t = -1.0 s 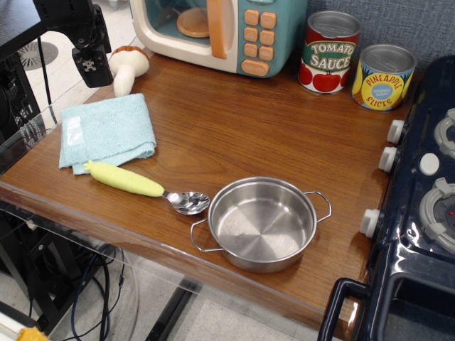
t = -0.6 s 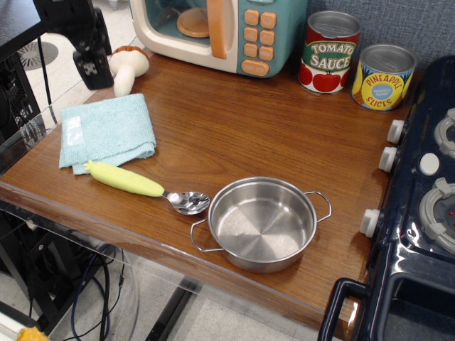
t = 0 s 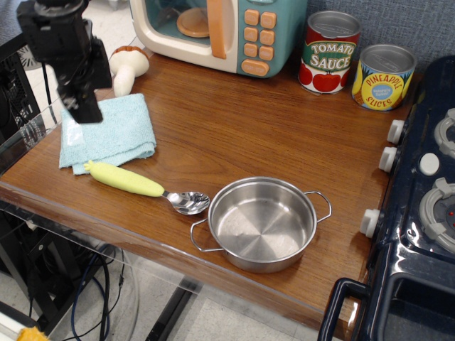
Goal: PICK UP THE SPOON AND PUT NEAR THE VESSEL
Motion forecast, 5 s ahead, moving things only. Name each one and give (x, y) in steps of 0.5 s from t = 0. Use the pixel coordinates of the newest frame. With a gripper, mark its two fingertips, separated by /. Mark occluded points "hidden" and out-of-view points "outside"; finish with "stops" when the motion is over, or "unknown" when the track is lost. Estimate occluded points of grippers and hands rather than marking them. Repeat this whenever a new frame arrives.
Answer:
spoon with yellow-green handle: (146, 188) (146, 188) (146, 188) (146, 188) (146, 188) (134, 184) (144, 137) (220, 99) (288, 99) (315, 109) (323, 117)
black robot gripper: (88, 121)/(104, 87) (95, 164)/(119, 129) (102, 207)/(134, 170) (116, 211)/(146, 178) (129, 200)/(144, 181) (116, 195)/(131, 176) (124, 148)/(137, 130) (200, 113)/(209, 93) (270, 113)/(277, 93) (300, 122)/(304, 103) (307, 129)/(312, 110)

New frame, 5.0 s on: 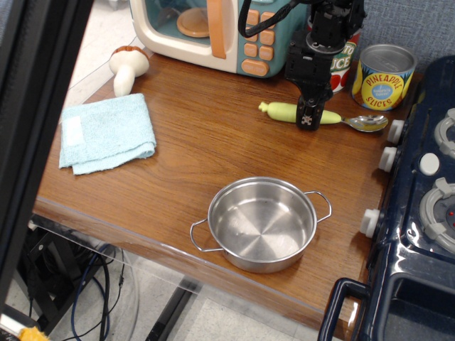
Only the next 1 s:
black robot gripper: (307, 129)/(312, 110) (303, 132)/(313, 100) (287, 97)/(298, 65)

